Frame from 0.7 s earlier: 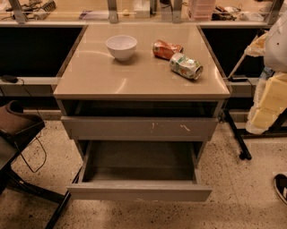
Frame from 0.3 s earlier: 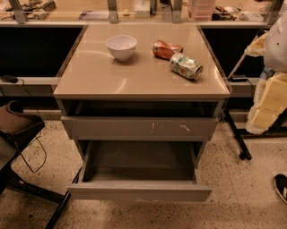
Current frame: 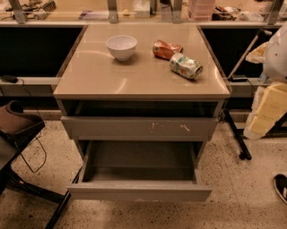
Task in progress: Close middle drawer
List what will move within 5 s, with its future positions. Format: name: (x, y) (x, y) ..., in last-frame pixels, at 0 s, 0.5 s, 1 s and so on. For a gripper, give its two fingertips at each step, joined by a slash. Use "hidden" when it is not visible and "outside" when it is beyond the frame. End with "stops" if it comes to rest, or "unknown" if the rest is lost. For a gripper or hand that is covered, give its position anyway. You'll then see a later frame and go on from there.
gray drawer: (139, 171) (139, 171) (139, 171) (139, 171) (139, 171) (139, 171) (139, 171) (139, 171) (140, 170) (140, 166) (140, 161)
robot gripper: (251, 136)/(247, 132) (241, 158)/(237, 152) (234, 171)/(231, 165) (230, 180)/(227, 175) (220, 199)/(216, 195) (206, 221)/(202, 221) outside outside outside (173, 227)/(170, 227) (173, 227)/(170, 227)

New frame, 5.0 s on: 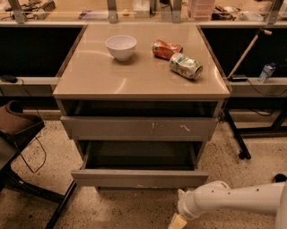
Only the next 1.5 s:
gray drawer: (140, 161) (141, 156) (141, 154) (140, 149)
robot gripper: (173, 227)/(170, 227) (170, 224)/(167, 221) (171, 213)/(168, 210) (172, 205)/(169, 201)

